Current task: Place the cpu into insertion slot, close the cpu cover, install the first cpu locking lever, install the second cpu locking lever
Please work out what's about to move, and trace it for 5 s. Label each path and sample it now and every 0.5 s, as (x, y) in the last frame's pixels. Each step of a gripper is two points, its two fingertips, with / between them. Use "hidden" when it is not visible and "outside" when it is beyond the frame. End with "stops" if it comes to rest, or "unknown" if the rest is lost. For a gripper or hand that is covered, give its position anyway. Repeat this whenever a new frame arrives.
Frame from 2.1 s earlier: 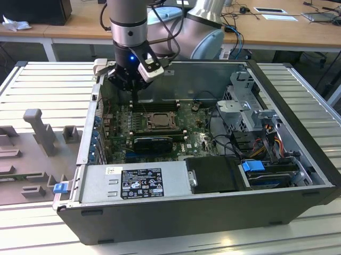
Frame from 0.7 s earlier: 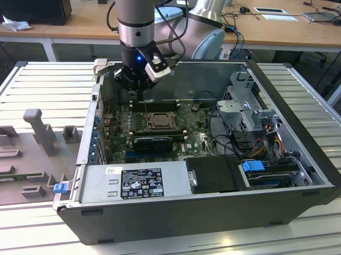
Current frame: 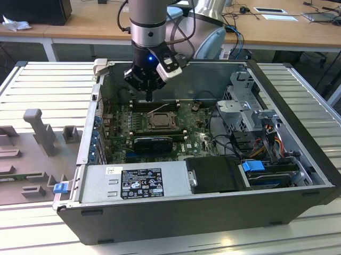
gripper: (149, 100)/(149, 100) (152, 99)/(151, 99) (154, 104)/(154, 104) (156, 105)/(156, 105) (157, 106)/(157, 106) (157, 106)/(157, 106) (157, 106)/(157, 106) (158, 107)/(158, 107) (161, 107)/(161, 107) (163, 107)/(163, 107) (165, 108)/(164, 108)

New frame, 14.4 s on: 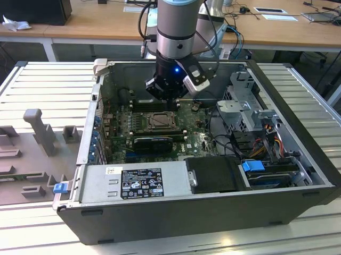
gripper: (169, 109)/(168, 109) (169, 108)/(169, 108) (169, 109)/(169, 109) (169, 111)/(169, 111) (169, 111)/(169, 111) (170, 113)/(170, 113) (170, 116)/(170, 116) (171, 119)/(170, 119) (171, 120)/(171, 120) (170, 122)/(170, 122) (164, 124)/(164, 124)

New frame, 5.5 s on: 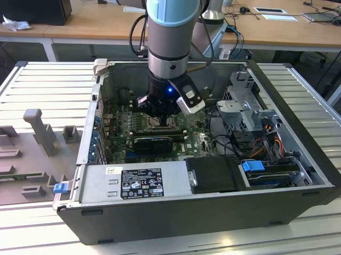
gripper: (163, 124)/(163, 124) (163, 124)/(163, 124) (162, 124)/(162, 124) (161, 124)/(161, 124) (157, 125)/(157, 125) (155, 125)/(154, 125) (152, 126)/(152, 126) (151, 128)/(151, 128) stops

